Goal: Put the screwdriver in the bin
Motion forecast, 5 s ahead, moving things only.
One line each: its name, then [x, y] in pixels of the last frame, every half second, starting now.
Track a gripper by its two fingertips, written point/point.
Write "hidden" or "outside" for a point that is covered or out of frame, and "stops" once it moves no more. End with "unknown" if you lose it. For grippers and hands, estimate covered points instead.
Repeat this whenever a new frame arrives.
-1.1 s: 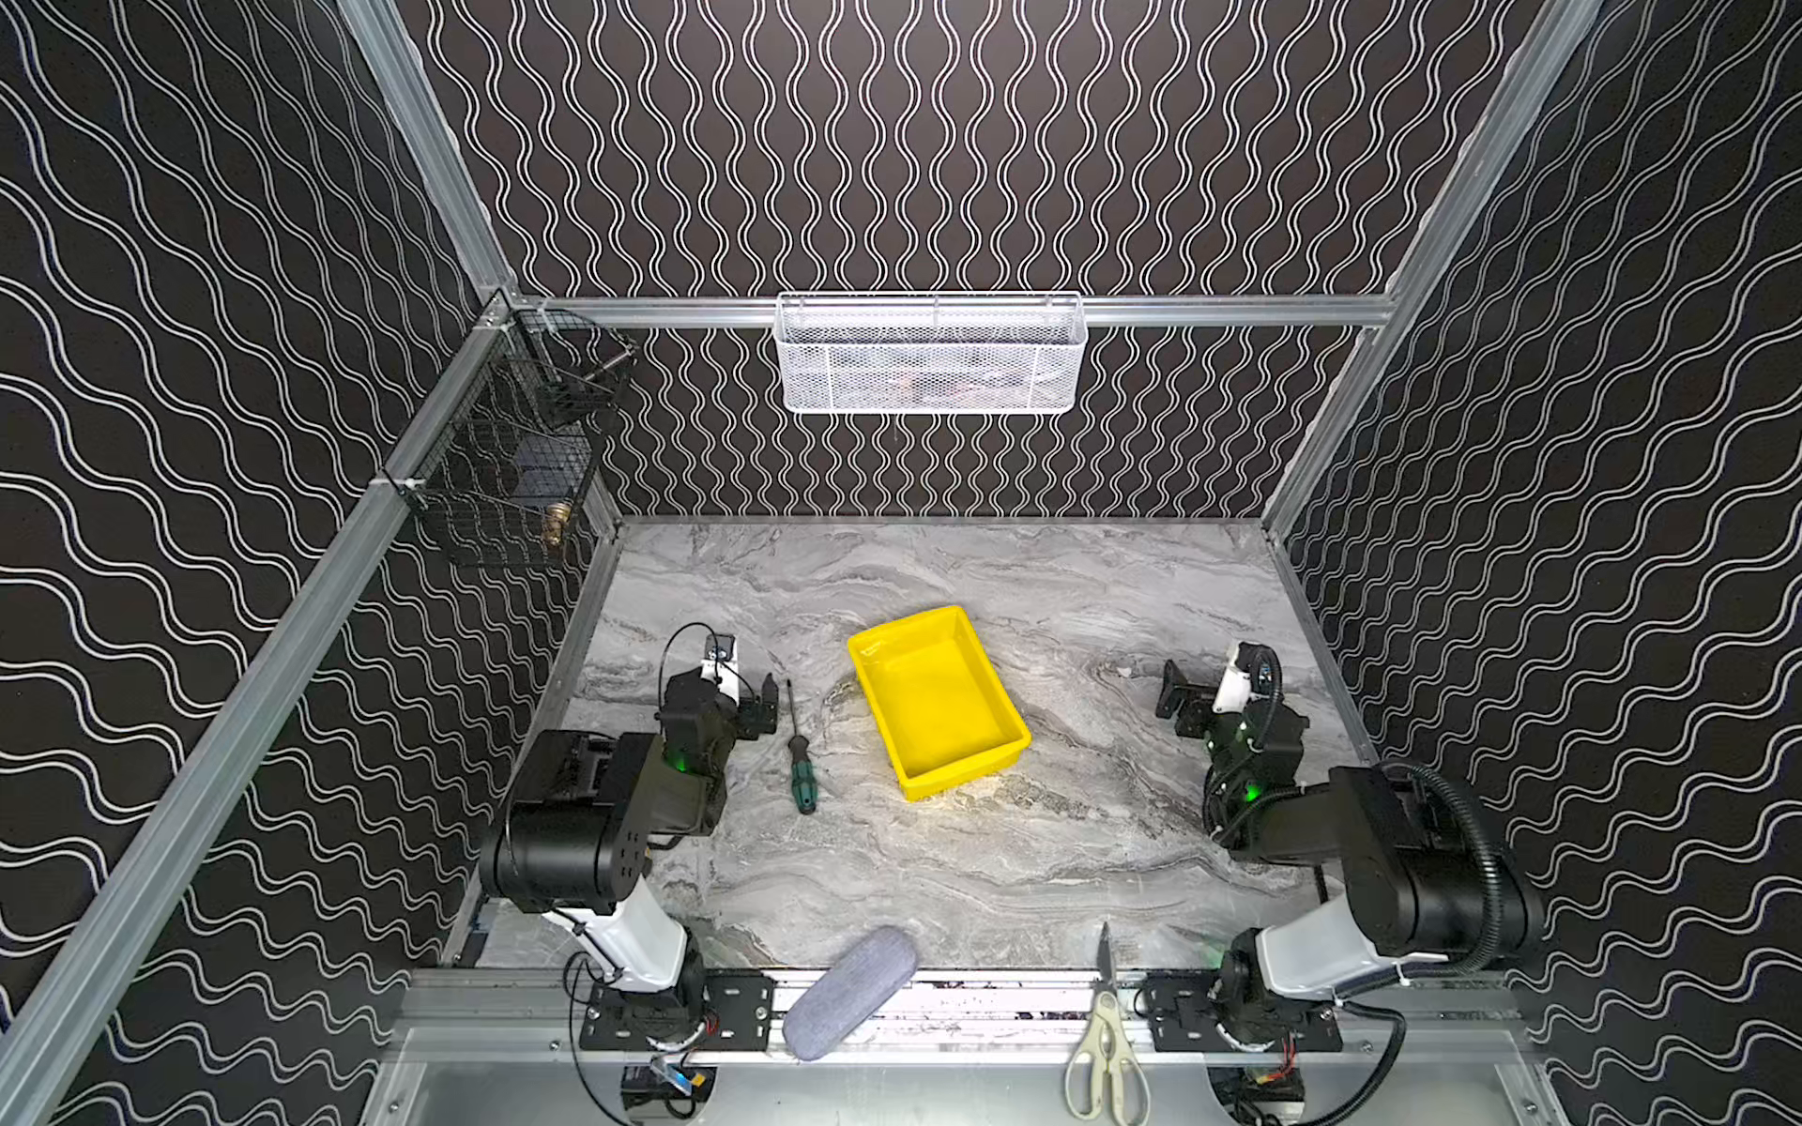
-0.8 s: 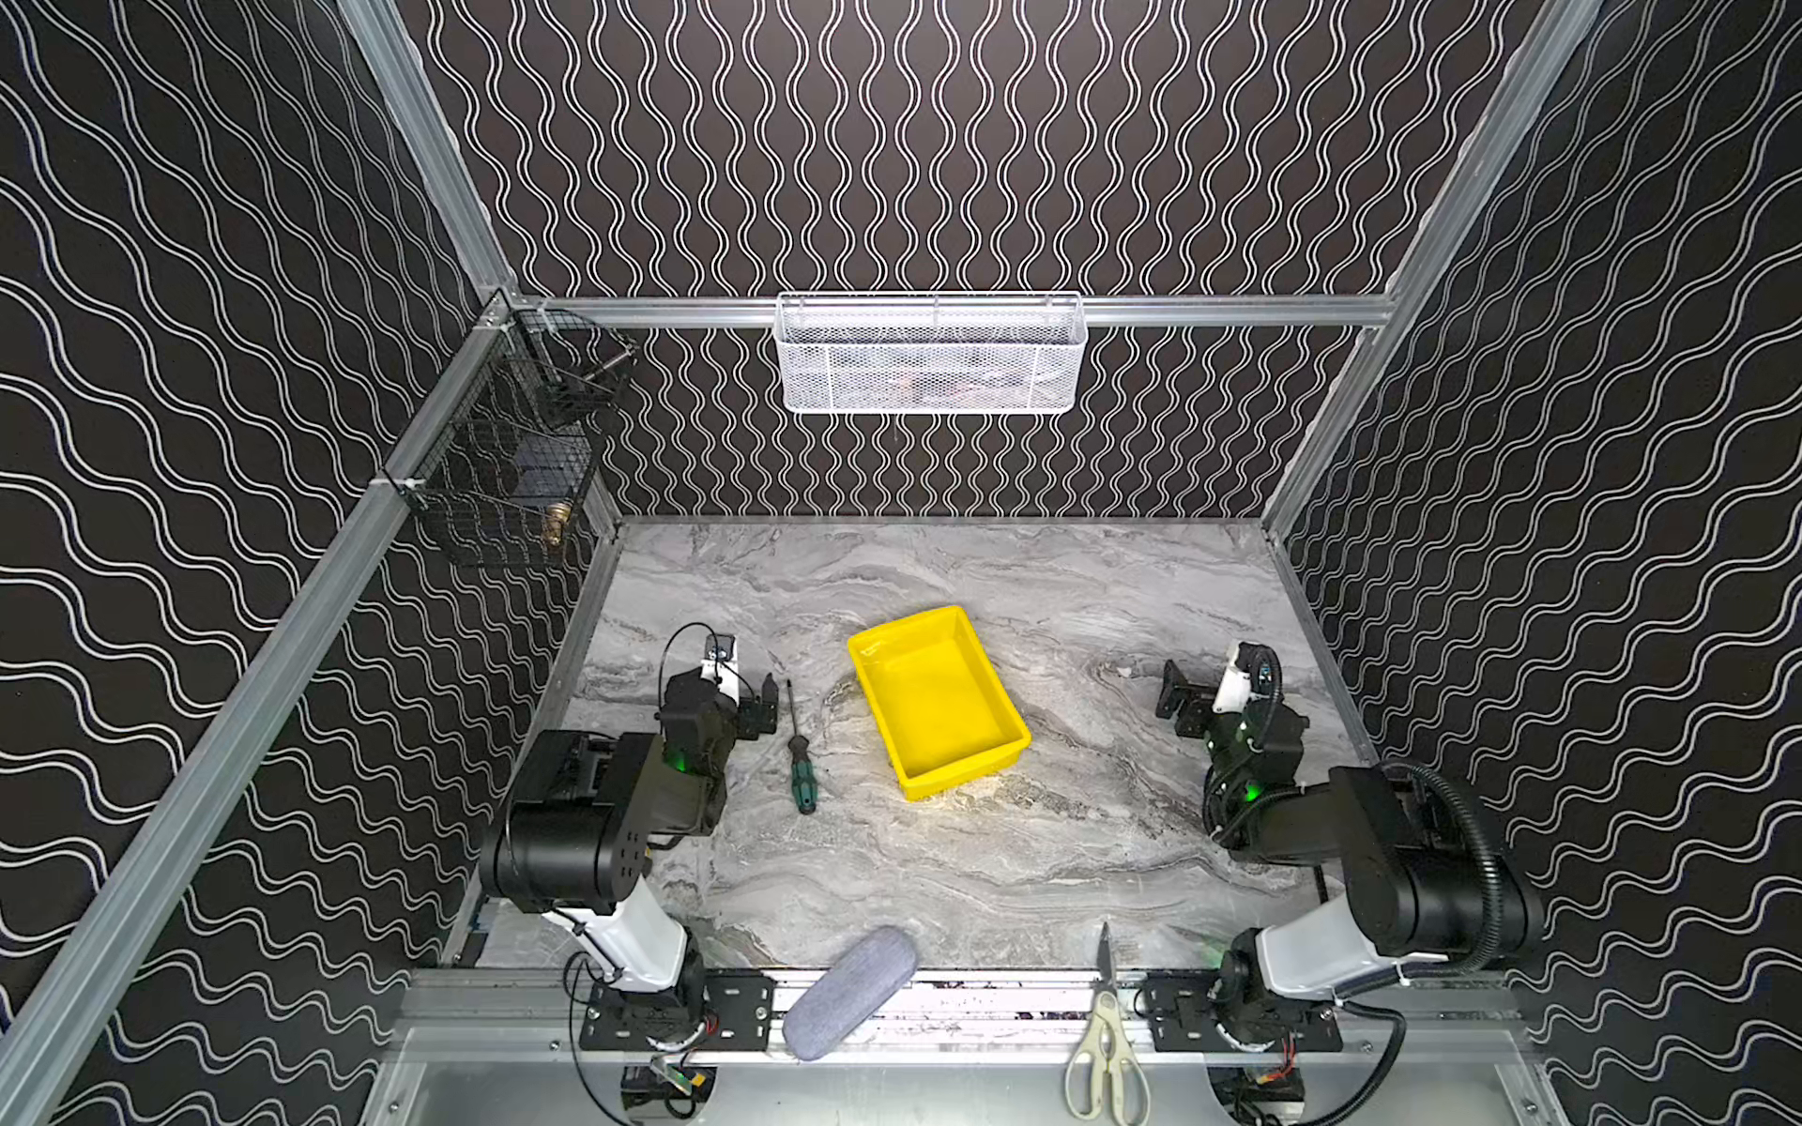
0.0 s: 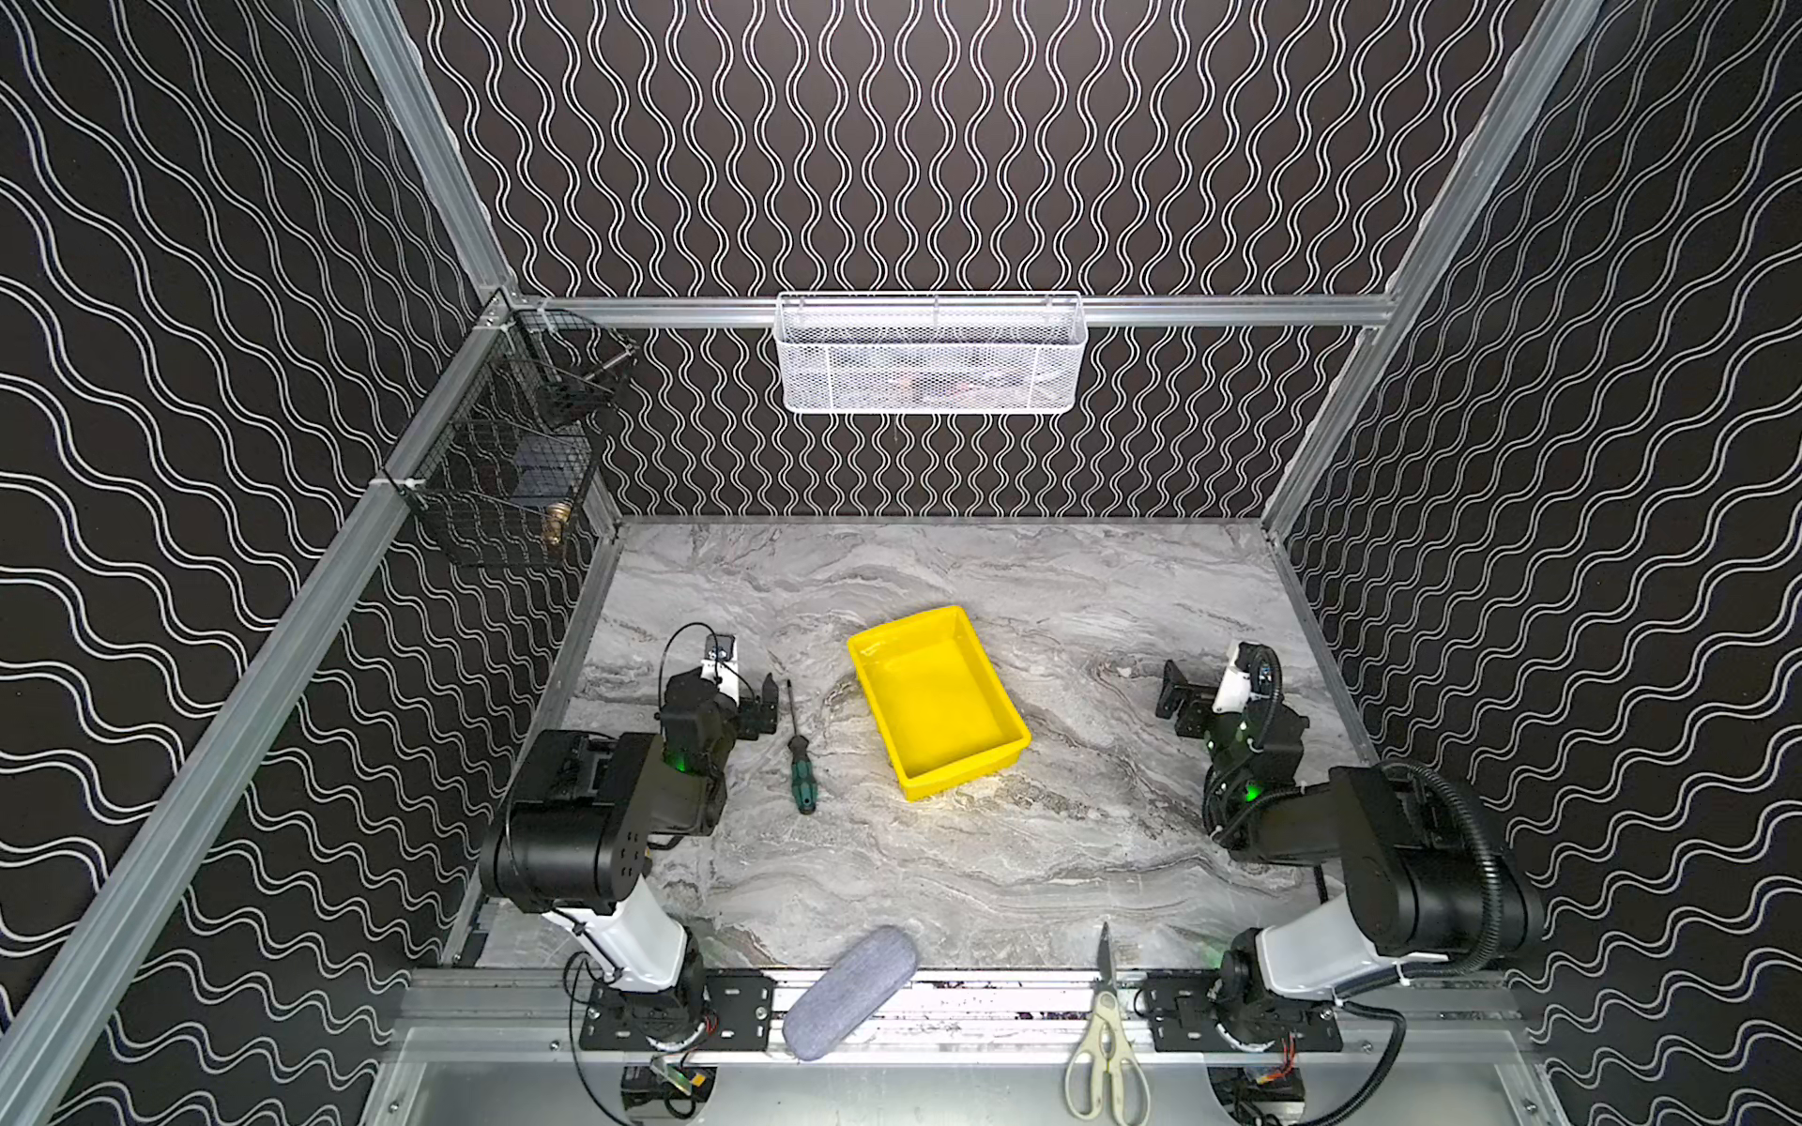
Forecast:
green-handled screwdriver: [800, 757] [800, 757] [800, 757] [800, 757] hidden hidden hidden [797, 761] [796, 762] [799, 747] [840, 713]
left gripper: [771, 676]/[704, 676] [749, 611]/[679, 616] [770, 610]/[709, 613] [835, 757]/[779, 743] [827, 795]/[771, 782] [819, 805]/[766, 799] [811, 805]/[771, 799] [806, 783]/[785, 780] [807, 781]/[785, 779] [810, 766]/[788, 764] [851, 733]/[829, 730]
right gripper: [1168, 659]/[1228, 662] [1180, 616]/[1239, 622] [1165, 578]/[1211, 588] [1145, 622]/[1176, 620] [1140, 626]/[1171, 622] stops

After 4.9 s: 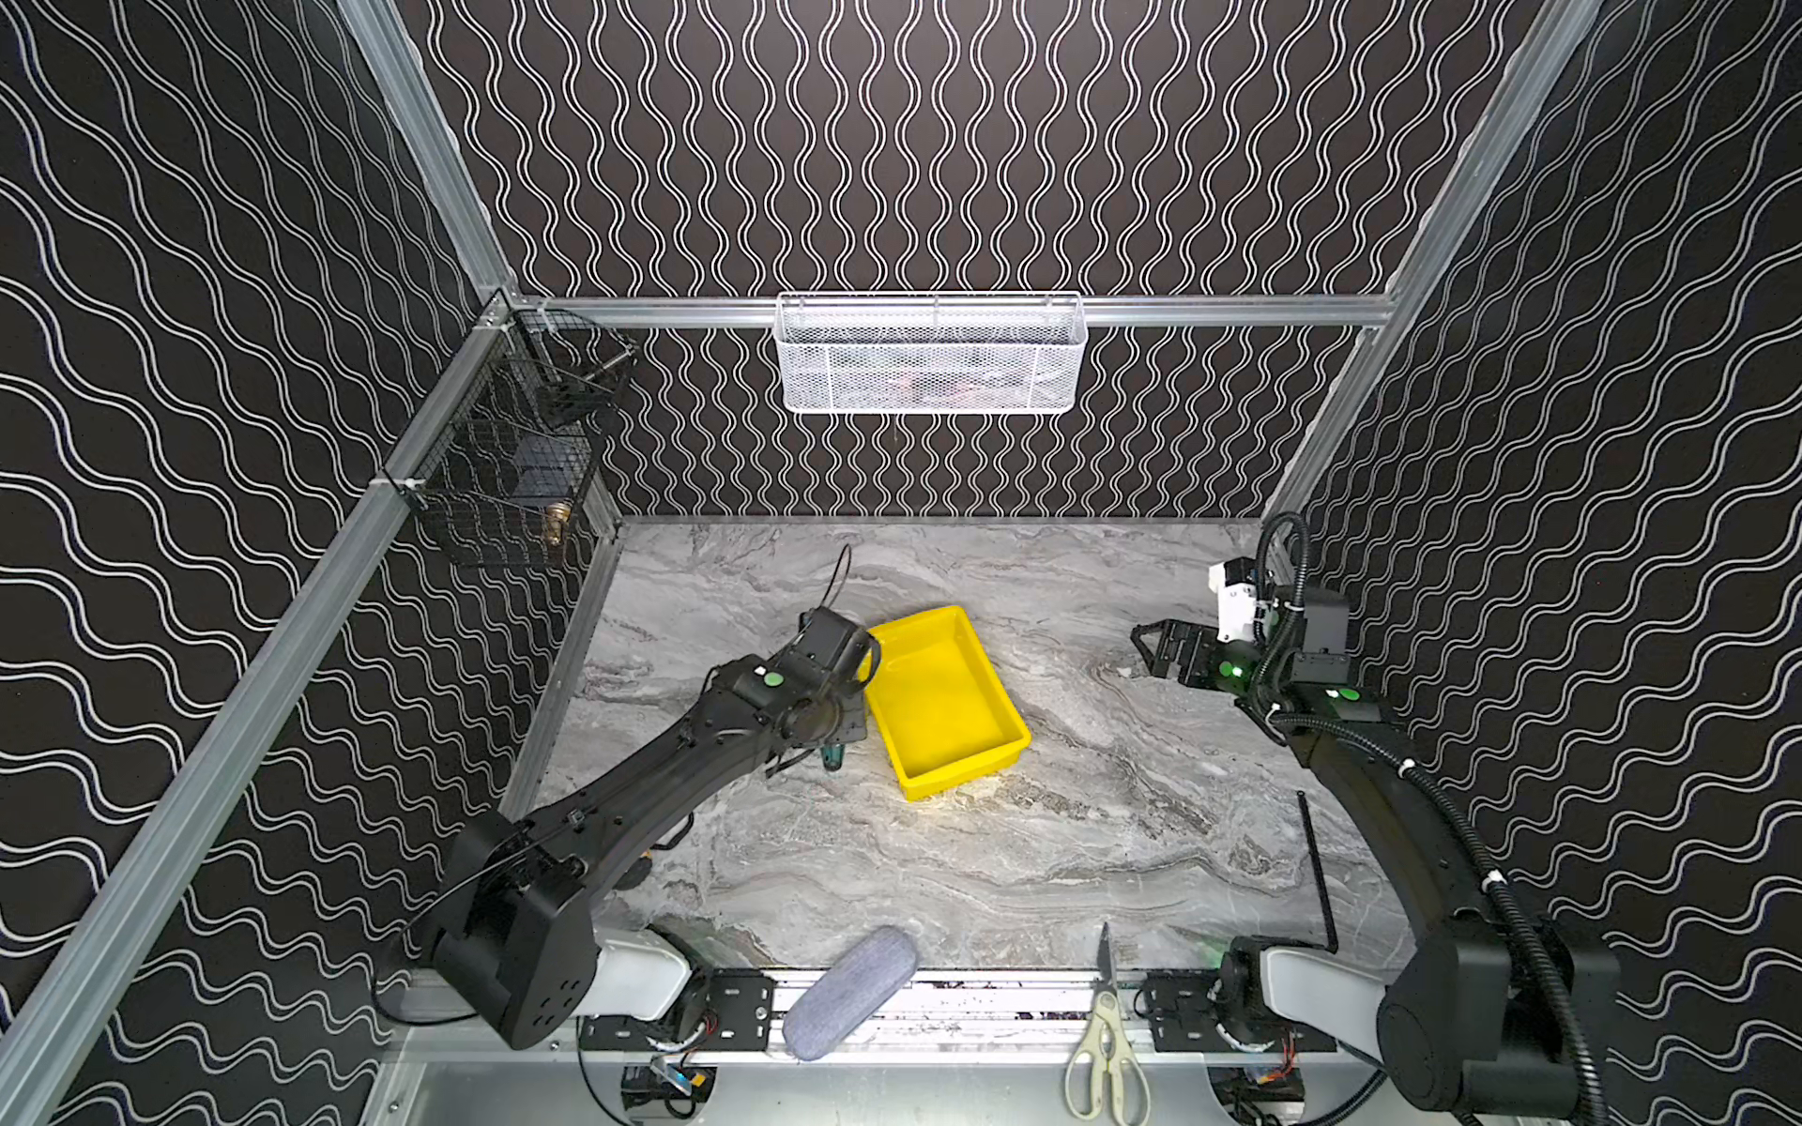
green-handled screwdriver: [831, 715] [898, 701] [916, 711] [930, 715] [954, 708] [971, 707] stops
left gripper: [842, 735]/[819, 732] [912, 721]/[890, 718] [927, 731]/[907, 728] [941, 734]/[919, 732] [968, 705]/[911, 698] [921, 653]/[856, 645] [796, 675]/[704, 672] [760, 678]/[685, 678] [763, 676]/[692, 676] stops
right gripper: [1132, 631]/[1168, 625] [1132, 631]/[1168, 625] [1129, 633]/[1166, 625] [1129, 633]/[1166, 625] [1129, 633]/[1166, 625] [1149, 616]/[1185, 616] [1164, 654]/[1215, 664] [1158, 672]/[1217, 675] [1165, 663]/[1224, 668] stops

